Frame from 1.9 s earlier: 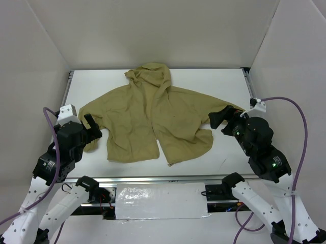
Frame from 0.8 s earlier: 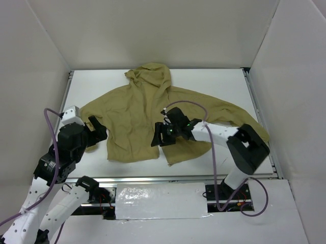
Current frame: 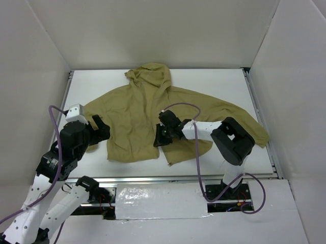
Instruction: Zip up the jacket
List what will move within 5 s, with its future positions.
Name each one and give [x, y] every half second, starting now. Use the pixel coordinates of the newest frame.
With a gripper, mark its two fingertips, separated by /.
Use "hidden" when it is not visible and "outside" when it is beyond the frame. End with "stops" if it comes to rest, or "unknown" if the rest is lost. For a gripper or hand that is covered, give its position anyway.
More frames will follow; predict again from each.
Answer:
robot's left gripper: [91, 131]/[108, 126] [93, 132]/[111, 127] [112, 136]/[129, 134] [126, 144]/[143, 142] [128, 141]/[145, 140] [134, 152]/[150, 149] [143, 151]/[157, 148] [144, 156]/[157, 153] [146, 156]/[154, 154] [152, 153]/[152, 153] [157, 150]/[157, 150]
robot's right gripper: [154, 145]/[155, 145] [155, 145]/[159, 145] [164, 130]/[175, 131] [179, 128]/[192, 130] [185, 125]/[199, 128] [187, 126]/[202, 129] [192, 125]/[207, 128] [193, 125]/[208, 128] [194, 125]/[209, 128] [188, 131]/[202, 133] [177, 138]/[189, 139]

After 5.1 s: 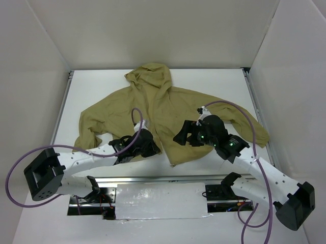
robot's left gripper: [159, 150]/[159, 150] [158, 149]/[158, 149] [159, 150]/[159, 150] [159, 150]/[159, 150] [157, 152]/[157, 152] [157, 150]/[157, 150] [157, 152]/[158, 151] [154, 155]/[161, 154] [153, 155]/[161, 154] [145, 159]/[153, 156] [135, 158]/[143, 154]
robot's right gripper: [174, 138]/[186, 139] [166, 142]/[176, 143] [162, 143]/[168, 145] [161, 146]/[164, 148] [159, 146]/[161, 147] [158, 147]/[161, 150] [158, 150]/[158, 150] [161, 148]/[161, 148] [162, 152]/[162, 152] [164, 157]/[165, 157] [162, 156]/[168, 158]

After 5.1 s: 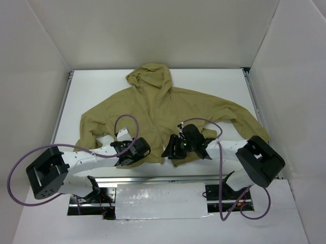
robot's left gripper: [132, 158]/[140, 154] [142, 150]/[150, 148] [155, 158]/[163, 156] [156, 160]/[164, 159] [160, 160]/[161, 160] [162, 160]/[162, 160] [161, 155]/[161, 155] [155, 154]/[155, 154] [156, 155]/[156, 155] [156, 155]/[156, 155] [154, 153]/[154, 153]
robot's right gripper: [162, 156]/[168, 157] [168, 149]/[176, 150] [182, 142]/[191, 144] [184, 143]/[194, 145] [184, 144]/[193, 145] [180, 154]/[188, 154] [176, 158]/[185, 157] [175, 162]/[183, 160] [174, 164]/[183, 162] [171, 169]/[180, 167] [170, 168]/[178, 167]

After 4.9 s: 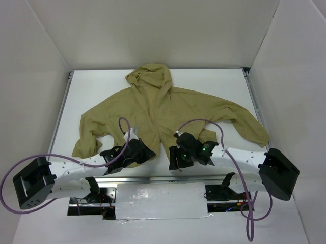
robot's left gripper: [154, 153]/[154, 153] [153, 153]/[153, 153] [152, 153]/[152, 153] [151, 153]/[151, 153] [150, 153]/[150, 153] [149, 153]/[149, 153] [145, 155]/[145, 155] [145, 154]/[145, 154] [141, 146]/[141, 146] [145, 144]/[145, 144] [145, 145]/[145, 145]
robot's right gripper: [170, 169]/[178, 167] [169, 167]/[174, 166] [169, 171]/[175, 170] [172, 172]/[172, 172] [168, 180]/[168, 180] [159, 186]/[161, 185] [163, 171]/[169, 170] [167, 168]/[173, 167] [164, 149]/[171, 148] [168, 161]/[174, 159] [165, 168]/[170, 167]

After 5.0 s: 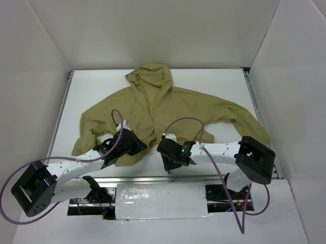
robot's left gripper: [145, 145]/[145, 145] [146, 146]/[146, 146] [145, 146]/[145, 146] [145, 146]/[145, 146] [145, 147]/[145, 147] [145, 147]/[145, 147] [145, 147]/[145, 147] [145, 147]/[145, 147] [145, 148]/[145, 148] [156, 150]/[156, 150] [177, 156]/[177, 156]
robot's right gripper: [165, 168]/[170, 167] [165, 172]/[165, 172] [159, 177]/[162, 175] [155, 178]/[160, 176] [158, 172]/[163, 170] [156, 171]/[161, 168] [156, 169]/[160, 167] [156, 168]/[157, 168] [150, 166]/[150, 166] [164, 174]/[164, 174] [167, 172]/[167, 172]

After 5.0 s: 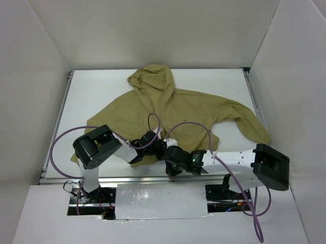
olive hooded jacket: [167, 121] [169, 120] [169, 120] [167, 120] [161, 120] stops
robot's left gripper: [177, 156]/[177, 156] [181, 152]/[181, 152] [179, 150]/[179, 150] [167, 144]/[167, 144] [154, 146]/[154, 146] [146, 147]/[146, 147] [137, 147]/[137, 147] [132, 154]/[132, 154] [131, 154]/[131, 154] stops
robot's right gripper: [167, 172]/[167, 172] [173, 155]/[173, 155] [159, 161]/[164, 159] [163, 158]/[170, 156] [168, 164]/[176, 162] [167, 152]/[173, 152] [166, 155]/[175, 154] [156, 166]/[163, 161] [152, 168]/[157, 160] [150, 170]/[155, 163] [151, 166]/[151, 166]

